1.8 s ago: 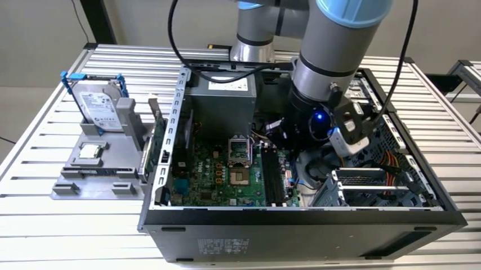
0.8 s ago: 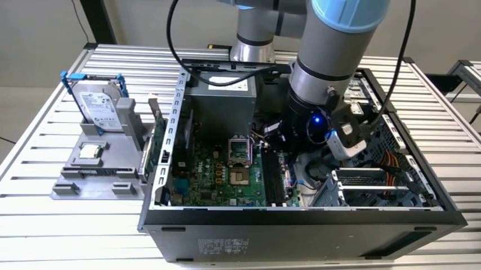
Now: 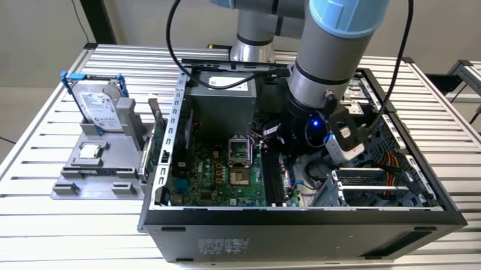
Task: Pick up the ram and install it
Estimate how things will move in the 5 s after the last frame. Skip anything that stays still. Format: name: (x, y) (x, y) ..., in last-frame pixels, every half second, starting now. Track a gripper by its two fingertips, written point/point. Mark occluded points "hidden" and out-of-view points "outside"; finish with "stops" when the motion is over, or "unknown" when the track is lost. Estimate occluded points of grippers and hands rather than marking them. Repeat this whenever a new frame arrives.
RAM stick: (289, 167) (289, 169) (288, 170) (288, 171) (288, 172) (287, 173) (286, 174) (286, 175) stops
gripper: (288, 163)/(288, 163) (288, 165)/(288, 165) (287, 166)/(287, 166) (287, 167)/(287, 167) (286, 168)/(286, 168) (286, 168)/(286, 168) (285, 169)/(285, 169) stops

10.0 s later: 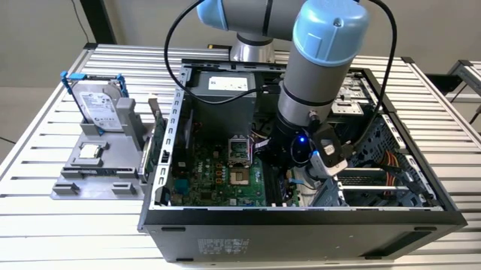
gripper: (280, 174)/(280, 174) (302, 171)/(261, 171) (302, 171)/(261, 171) (302, 170)/(261, 170) (304, 166)/(262, 166) (306, 162)/(263, 162) (307, 161)/(263, 161) (284, 165)/(284, 165) stops

